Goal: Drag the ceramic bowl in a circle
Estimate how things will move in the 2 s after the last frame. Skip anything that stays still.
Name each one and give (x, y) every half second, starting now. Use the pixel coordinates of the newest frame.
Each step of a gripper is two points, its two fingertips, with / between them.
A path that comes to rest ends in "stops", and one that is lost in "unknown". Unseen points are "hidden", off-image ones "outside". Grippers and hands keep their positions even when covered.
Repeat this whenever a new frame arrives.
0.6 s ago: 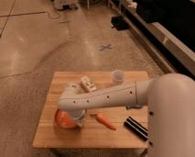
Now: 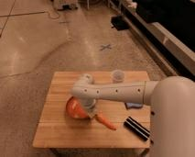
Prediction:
orange ceramic bowl: (79, 107) (76, 104) (67, 110) (71, 114) (86, 110)
orange carrot: (105, 122) (105, 122) (105, 122) (105, 122) (110, 123)
robot's right gripper: (90, 119)/(87, 116) (87, 116)/(83, 113) (79, 121)/(75, 118) (84, 125)/(81, 122) (98, 122)/(94, 119)

